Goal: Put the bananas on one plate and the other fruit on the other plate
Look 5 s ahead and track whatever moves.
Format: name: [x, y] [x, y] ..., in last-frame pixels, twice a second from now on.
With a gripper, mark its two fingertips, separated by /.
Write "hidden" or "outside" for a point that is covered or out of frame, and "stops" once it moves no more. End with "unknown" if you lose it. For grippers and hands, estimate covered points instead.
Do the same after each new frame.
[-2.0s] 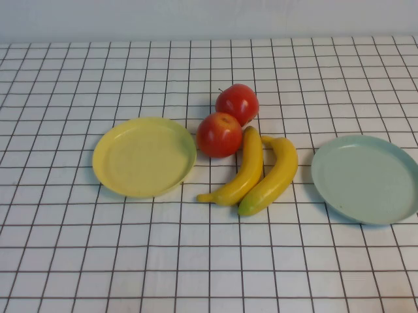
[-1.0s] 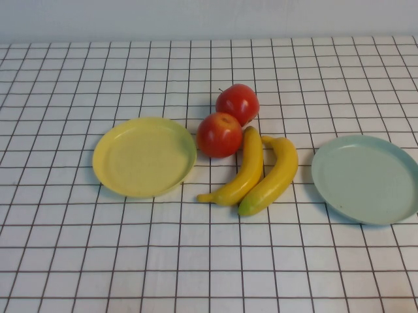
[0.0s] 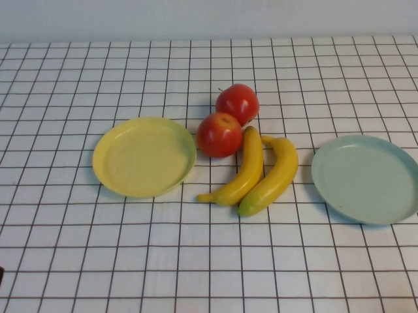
red apple with yellowish patch: [219, 135] [219, 135] [219, 135] [219, 135] [219, 135] [220, 135] [222, 134] [205, 129] [175, 121] [134, 144] [119, 148]
red apple with stem: [237, 105] [237, 105] [237, 105] [237, 105] [237, 105] [239, 103] [247, 93] [249, 83] [246, 74] [253, 76] [257, 87]
robot's left gripper: outside [13, 232]/[13, 232] [84, 177]/[123, 204] [207, 141]/[242, 173] [228, 122]/[259, 150] [206, 108]/[237, 133] [209, 122]/[238, 145] [210, 124]/[235, 142] [170, 92]/[199, 111] [112, 136]/[143, 152] [101, 113]/[135, 129]

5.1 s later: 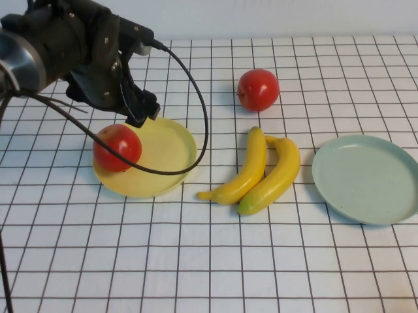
red apple with stem: [258, 90] [272, 98] [285, 105] [299, 114] [317, 121] [314, 118] [313, 122] [310, 121] [307, 120] [302, 111] [291, 90]
robot's left gripper: [101, 104]/[136, 120] [179, 65]/[212, 82] [235, 63]/[266, 76] [268, 78]/[299, 91] [292, 95]/[323, 109] [308, 109]/[337, 127] [310, 100]/[337, 120] [306, 97]/[330, 122] [297, 102]/[323, 123] [296, 105]/[320, 121] [286, 84]/[310, 103]

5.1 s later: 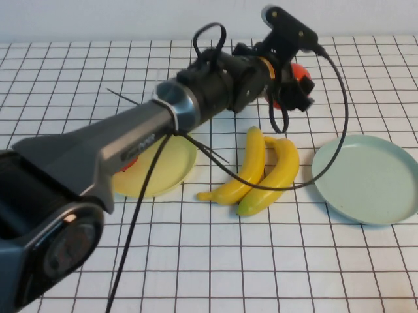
red apple with stem: [289, 85] [224, 116] [158, 147] [169, 153] [172, 148] [169, 142] [167, 145] [166, 147] [167, 146] [170, 144] [171, 143]
robot's left gripper: [279, 66]/[303, 87] [173, 108]/[202, 121] [134, 124]/[170, 134] [135, 76]/[159, 86] [78, 133]/[79, 133] [39, 228]/[40, 228] outside outside outside [7, 303]/[7, 303] [7, 303]/[7, 303]

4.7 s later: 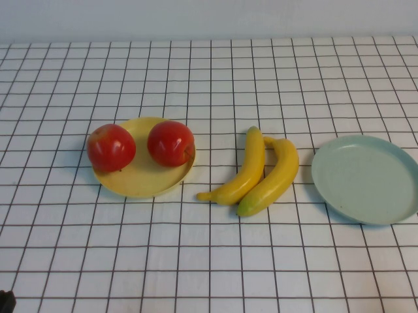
slender yellow banana: [247, 173] [247, 173] [247, 173] [247, 173] [247, 173] [245, 173] [239, 173] stops
yellow banana with green tip: [278, 177] [278, 177] [278, 177] [278, 177] [278, 177] [279, 178] [289, 154] [341, 155] [402, 180] [394, 182] [396, 179]
robot's right gripper: outside outside outside [408, 179]/[408, 179] [311, 155]/[313, 155] [273, 160]/[299, 160] [275, 161]/[293, 161] [367, 128]/[389, 125] [390, 168]/[412, 164] [363, 151]/[388, 148] [253, 155]/[275, 150]

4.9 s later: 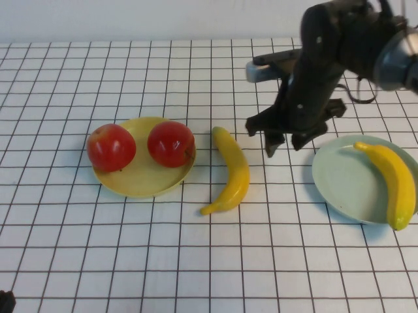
slender yellow banana: [236, 173] [237, 173] [238, 168] [309, 167] [360, 173] [365, 178] [362, 183] stops
robot's right gripper: [272, 150]/[295, 145] [228, 171]/[252, 165] [230, 183]/[248, 178] [292, 155]/[313, 151] [357, 188]/[380, 186] [360, 184]/[389, 180] [375, 134]/[375, 134] outside outside outside outside

